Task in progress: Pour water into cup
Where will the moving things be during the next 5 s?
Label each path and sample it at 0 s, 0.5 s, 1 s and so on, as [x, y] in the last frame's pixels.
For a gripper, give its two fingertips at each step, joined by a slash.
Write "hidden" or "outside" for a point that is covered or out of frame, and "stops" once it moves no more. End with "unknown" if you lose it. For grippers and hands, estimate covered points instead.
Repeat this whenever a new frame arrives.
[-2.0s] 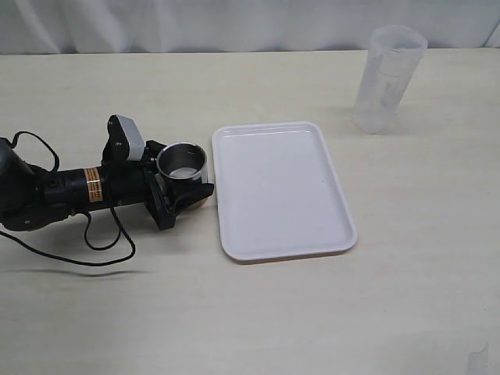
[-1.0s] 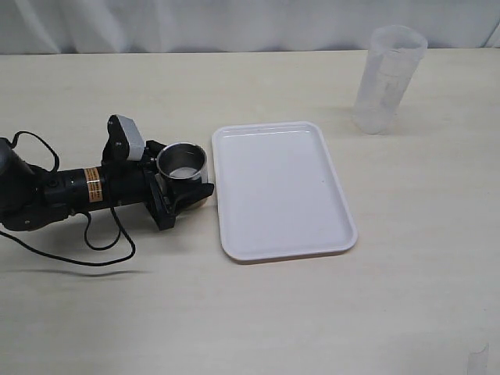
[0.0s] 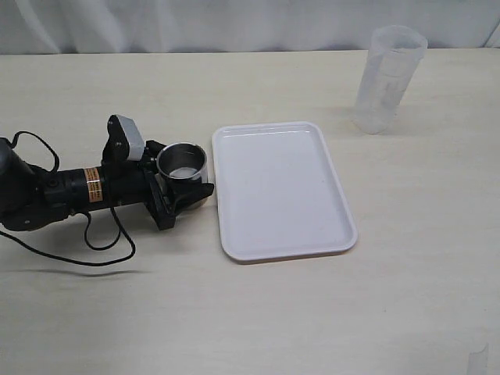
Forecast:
stainless steel cup: [184, 177] [184, 174] [184, 160] [184, 146] [197, 145] [222, 150] [259, 151] [276, 153] [280, 158] [281, 165] [283, 171]
robot's left gripper: [196, 158]/[212, 188] [196, 158]/[212, 188] [193, 155]/[211, 183] [196, 130]/[215, 157] [204, 130]/[221, 156] [234, 138]/[250, 167] [272, 132]/[289, 166] [287, 137]/[305, 172] [291, 141]/[308, 176] [289, 156]/[306, 191] [291, 154]/[308, 189]

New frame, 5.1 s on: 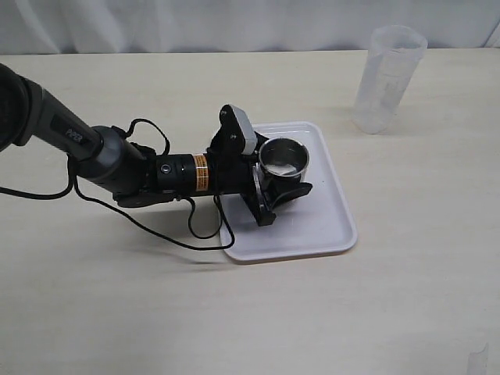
robot's left gripper: [291, 154]/[308, 189] [289, 158]/[306, 192] [289, 162]/[306, 195] [289, 162]/[306, 195] [290, 157]/[310, 196] [289, 147]/[314, 196] [296, 130]/[320, 183] [292, 109]/[317, 162] [293, 88]/[322, 141] [305, 125]/[307, 128] [259, 105]/[259, 105]

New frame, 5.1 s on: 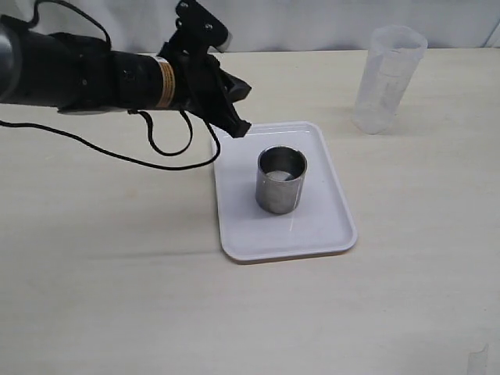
robot's left gripper: [245, 93]/[245, 93] [172, 55]/[172, 55] [90, 21]/[90, 21] outside outside outside outside outside outside outside outside

